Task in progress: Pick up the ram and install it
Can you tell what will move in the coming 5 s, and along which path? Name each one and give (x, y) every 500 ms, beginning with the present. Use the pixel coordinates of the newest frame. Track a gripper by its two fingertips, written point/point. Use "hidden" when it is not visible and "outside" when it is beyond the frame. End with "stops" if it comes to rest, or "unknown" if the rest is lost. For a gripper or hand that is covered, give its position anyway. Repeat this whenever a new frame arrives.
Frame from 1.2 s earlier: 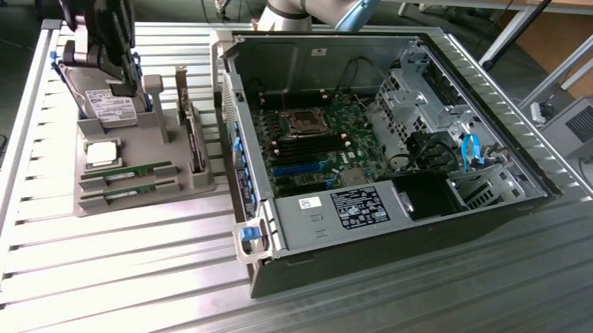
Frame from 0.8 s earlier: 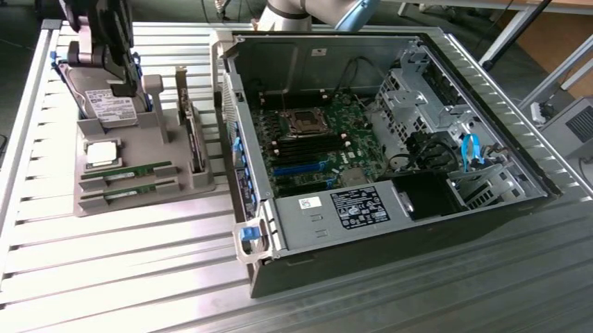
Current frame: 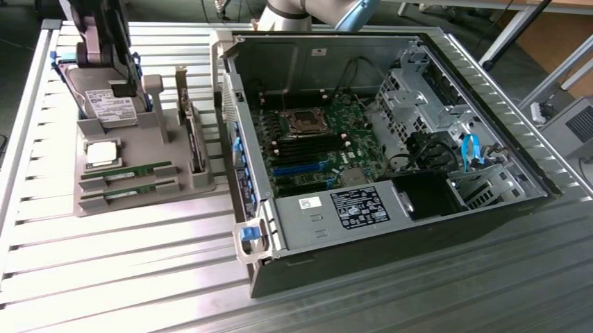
robot gripper: (125, 96)/(126, 81) (126, 99)/(126, 85) (126, 103)/(127, 88) (127, 106)/(127, 92) (127, 109)/(128, 95) (128, 113)/(129, 99) (128, 120)/(129, 105) (128, 127)/(129, 112) (129, 133)/(130, 118) (130, 138)/(131, 123) (131, 143)/(131, 128)

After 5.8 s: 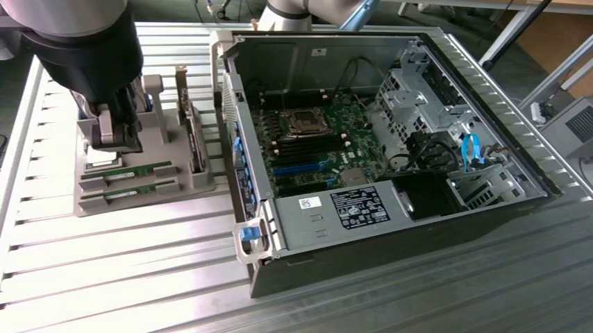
robot gripper: (132, 152)/(132, 137) (132, 154)/(132, 140) (132, 157)/(132, 142) (133, 161)/(133, 146) (133, 165)/(133, 150) (132, 170)/(132, 155) (131, 175)/(131, 159) (133, 179)/(133, 164) (134, 183)/(134, 167) stops

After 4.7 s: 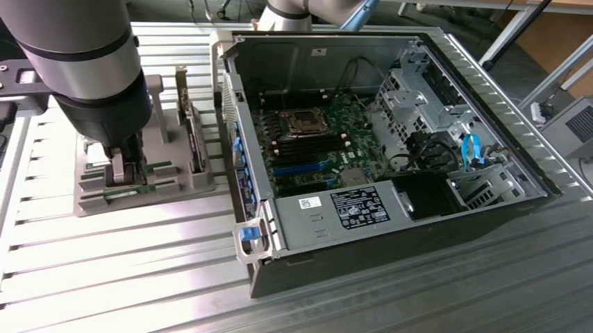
robot gripper: (136, 185)/(136, 169) (134, 184)/(134, 169) (133, 184)/(133, 169) (133, 185)/(133, 171) (133, 187)/(133, 173) (132, 188)/(132, 174) (130, 188)/(130, 175) (128, 190)/(128, 177) (129, 192)/(129, 179) stops

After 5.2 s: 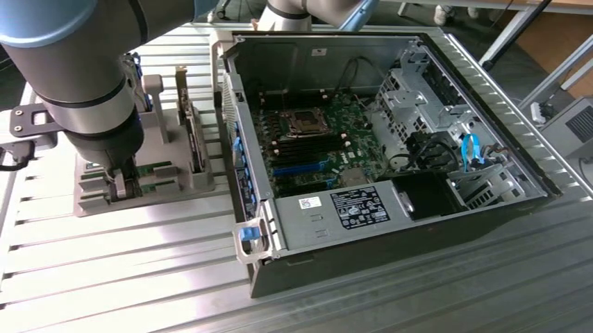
robot gripper: (132, 196)/(132, 183) (132, 196)/(132, 184) (132, 197)/(132, 185) (132, 196)/(132, 186) (132, 196)/(132, 187) (132, 195)/(132, 188) (132, 194)/(132, 189) (131, 191)/(131, 188) (129, 188)/(129, 185) (128, 185)/(128, 181) (127, 182)/(127, 178)

